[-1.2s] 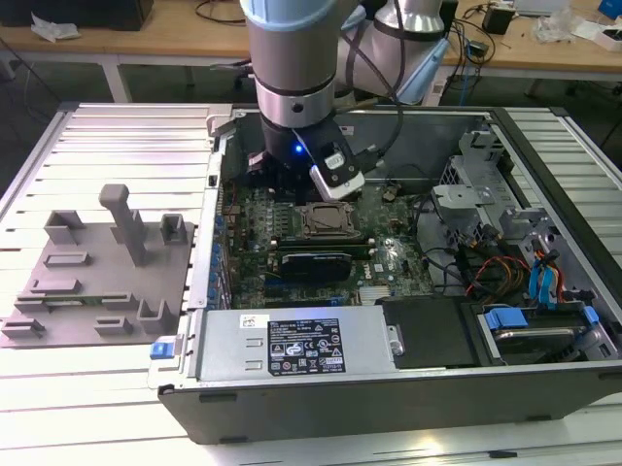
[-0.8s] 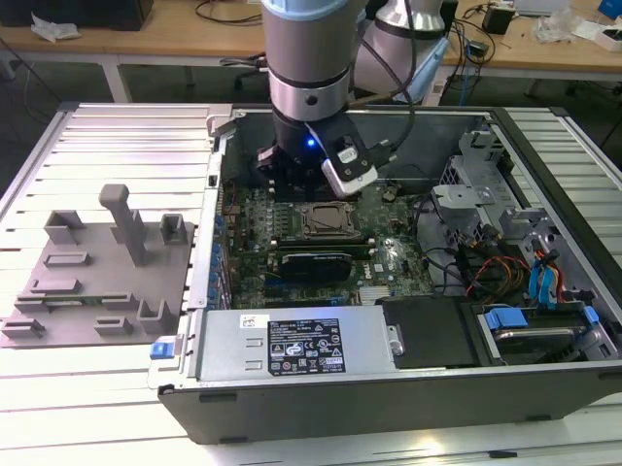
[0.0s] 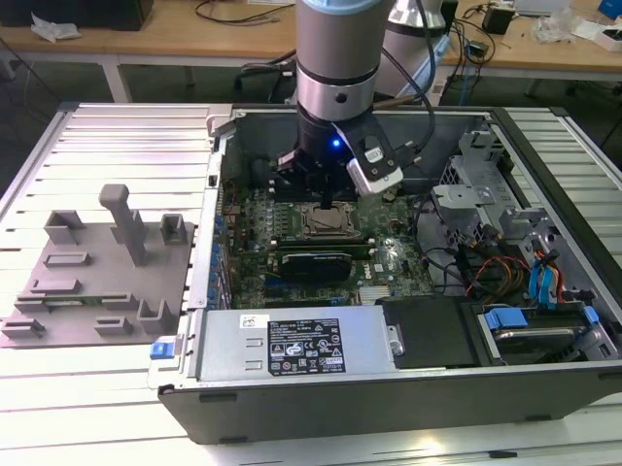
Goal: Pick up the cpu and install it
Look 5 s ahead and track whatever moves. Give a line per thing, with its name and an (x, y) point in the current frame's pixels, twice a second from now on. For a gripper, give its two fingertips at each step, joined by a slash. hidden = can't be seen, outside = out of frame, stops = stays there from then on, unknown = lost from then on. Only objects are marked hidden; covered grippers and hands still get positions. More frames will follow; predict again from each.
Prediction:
gripper: (325, 207)/(325, 207) (325, 212)/(324, 212) (324, 217)/(324, 217) (324, 220)/(323, 220) (321, 223)/(320, 223) (316, 228)/(316, 228) (316, 230)/(315, 230) (316, 230)/(315, 230) (313, 230)/(313, 230) (311, 232)/(311, 232) (310, 235)/(309, 235)

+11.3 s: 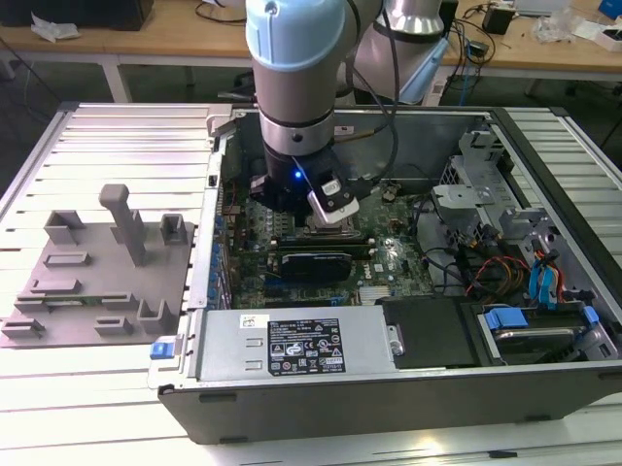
gripper: (300, 223)/(300, 223) (301, 218)/(300, 218) (301, 223)/(301, 223) (306, 222)/(306, 222) (318, 218)/(317, 218) (321, 209)/(320, 209) (332, 205)/(332, 205) stops

